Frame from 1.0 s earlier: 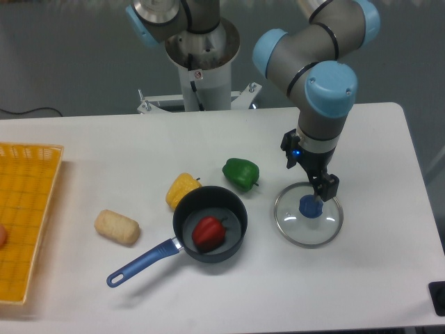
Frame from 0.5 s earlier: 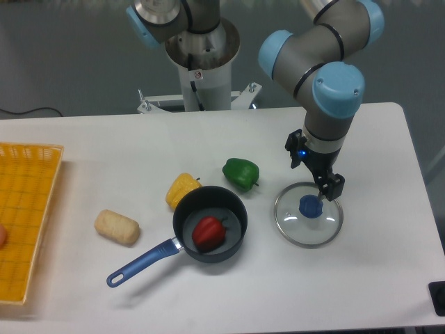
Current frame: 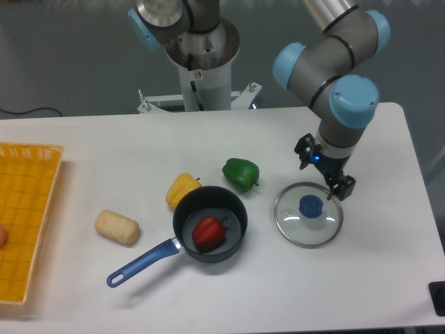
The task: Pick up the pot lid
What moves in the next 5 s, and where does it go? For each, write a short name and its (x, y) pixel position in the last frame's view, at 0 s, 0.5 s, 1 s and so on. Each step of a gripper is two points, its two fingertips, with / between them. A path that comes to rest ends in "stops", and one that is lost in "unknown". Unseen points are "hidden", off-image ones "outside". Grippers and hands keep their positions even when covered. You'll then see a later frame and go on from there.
glass pot lid with blue knob: (309, 214) (309, 214) (309, 214) (309, 214) (309, 214) (309, 214) (309, 214) (309, 215) (309, 215) (310, 214) (314, 207)
gripper: (330, 196)/(305, 168) (348, 191)/(320, 166) (334, 214)/(311, 186) (320, 221)/(313, 187) (318, 223)/(312, 189) (314, 224)/(309, 191) (314, 226)/(308, 193) (312, 224)/(307, 195) (311, 218)/(308, 201) (311, 216)/(308, 203) (318, 207)/(314, 195)

